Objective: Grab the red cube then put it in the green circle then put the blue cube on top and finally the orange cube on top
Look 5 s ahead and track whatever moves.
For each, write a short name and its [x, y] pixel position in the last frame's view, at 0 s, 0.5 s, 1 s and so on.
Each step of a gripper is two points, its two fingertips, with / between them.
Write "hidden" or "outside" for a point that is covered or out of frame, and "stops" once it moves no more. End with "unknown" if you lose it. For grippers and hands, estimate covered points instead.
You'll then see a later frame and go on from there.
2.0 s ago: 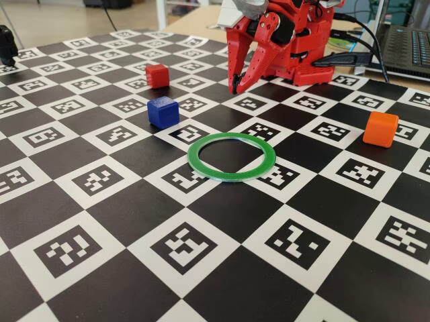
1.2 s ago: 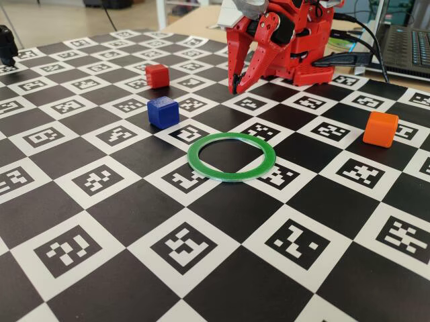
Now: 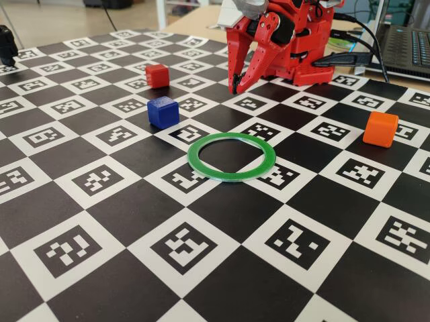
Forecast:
red robot gripper: [239, 93]/[232, 93] [239, 93]/[232, 93] [241, 87]/[234, 87] outside outside [130, 13]/[173, 11] [129, 32]/[172, 28] [129, 56]/[171, 50] [128, 80]/[171, 71] [127, 84]/[171, 77] [124, 83]/[172, 79]

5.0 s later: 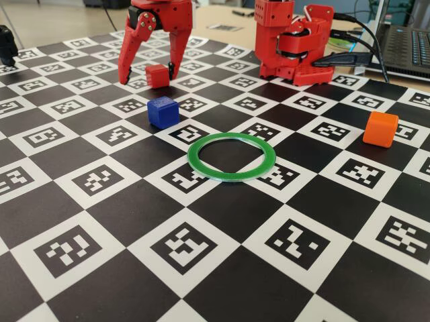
red cube: [157, 76] [161, 76] [164, 75] [151, 33] [196, 22] [242, 52] [235, 108] [235, 139] [233, 142] [231, 144] [230, 144]
red robot gripper: [124, 83]/[172, 79] [137, 83]/[174, 78] [149, 83]/[176, 77] [136, 43]/[164, 37] [180, 36]/[209, 25] [225, 67]/[253, 52] [220, 124]/[248, 105] [222, 156]/[248, 135] [218, 160]/[246, 138] [211, 163]/[244, 139] [198, 154]/[242, 129]

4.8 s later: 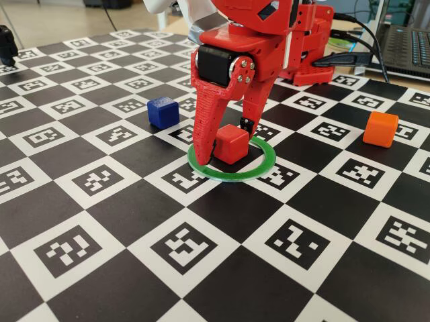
blue cube: [163, 113] [163, 113] [163, 113] [163, 113] [163, 113] [163, 113] [163, 113] [163, 113] [163, 113] [169, 112] [168, 80]
red robot gripper: [203, 164]/[245, 138] [190, 139]/[238, 115] [122, 30]/[185, 28] [116, 50]/[181, 44] [127, 110]/[187, 94] [124, 131]/[183, 113] [118, 128]/[180, 112] [112, 126]/[177, 112] [126, 128]/[179, 113] [153, 125]/[181, 112] [150, 94]/[181, 80]

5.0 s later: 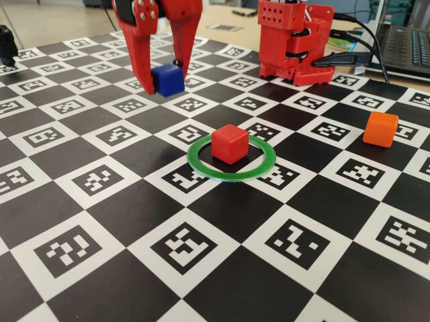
blue cube: [168, 80] [190, 77] [213, 74] [235, 70] [235, 94] [235, 108] [235, 114] [234, 117] stops
red robot gripper: [150, 94]/[181, 80] [171, 92]/[202, 76] [191, 90]/[223, 73] [212, 88]/[245, 69] [214, 111]/[244, 90] [215, 125]/[243, 104] [215, 131]/[243, 110] [209, 135]/[243, 112] [195, 140]/[243, 113] [187, 107]/[246, 89] [204, 38]/[261, 34]

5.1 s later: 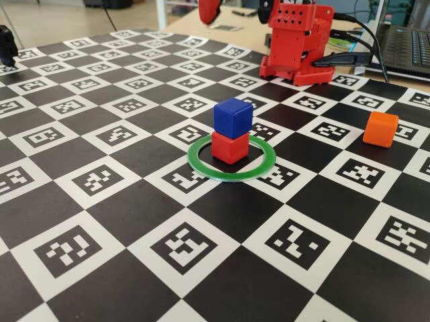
orange cube: [380, 129] [380, 129] [380, 129] [380, 129] [380, 129] [380, 129] [380, 129] [380, 129] [382, 124] [384, 118] [347, 93]
red robot gripper: [208, 23]/[264, 22] [290, 49]/[329, 42] [372, 75]/[394, 62] [399, 100]/[412, 82] [387, 125]/[399, 104] [376, 149]/[386, 125] [375, 156]/[385, 130] [377, 158]/[386, 131] [378, 149]/[387, 124] [378, 139]/[388, 117] [336, 114]/[354, 93]

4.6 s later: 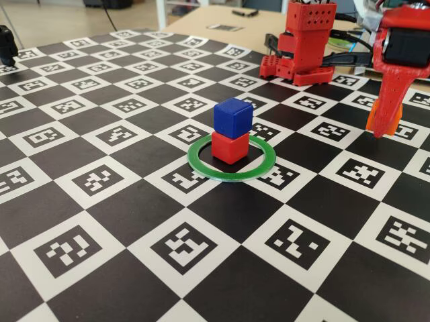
orange cube: [384, 117] [338, 87] [292, 58] [252, 45] [239, 78] [232, 85] [231, 87] stops
red robot gripper: [378, 138]/[388, 115] [326, 108]/[345, 87] [273, 78]/[302, 59] [229, 64]/[265, 46] [218, 97]/[252, 77] [212, 103]/[247, 83] [209, 107]/[247, 87] [205, 111]/[250, 90] [194, 94]/[253, 78] [225, 28]/[268, 15] [197, 10]/[207, 3]

